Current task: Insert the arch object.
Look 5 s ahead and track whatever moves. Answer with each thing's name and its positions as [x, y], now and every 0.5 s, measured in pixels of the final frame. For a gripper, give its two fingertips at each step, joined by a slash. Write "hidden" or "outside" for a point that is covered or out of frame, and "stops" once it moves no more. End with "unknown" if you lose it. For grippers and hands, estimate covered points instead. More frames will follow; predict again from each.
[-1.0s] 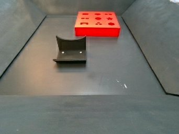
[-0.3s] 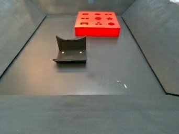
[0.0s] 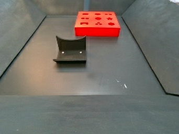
blue-gray arch peg: [87, 3] [84, 9] [85, 11] [85, 11] [85, 12] [84, 12] [84, 12] [84, 12] [85, 14] [86, 17] [87, 21]
robot gripper: outside [87, 7]/[83, 6] [87, 10]/[83, 10] [86, 11]/[84, 10] [85, 11]/[85, 10] [84, 11]/[84, 10] [84, 11]/[84, 10] [84, 11]/[84, 10] [85, 13]/[85, 11] [85, 16]/[86, 15] [86, 21]/[87, 19]

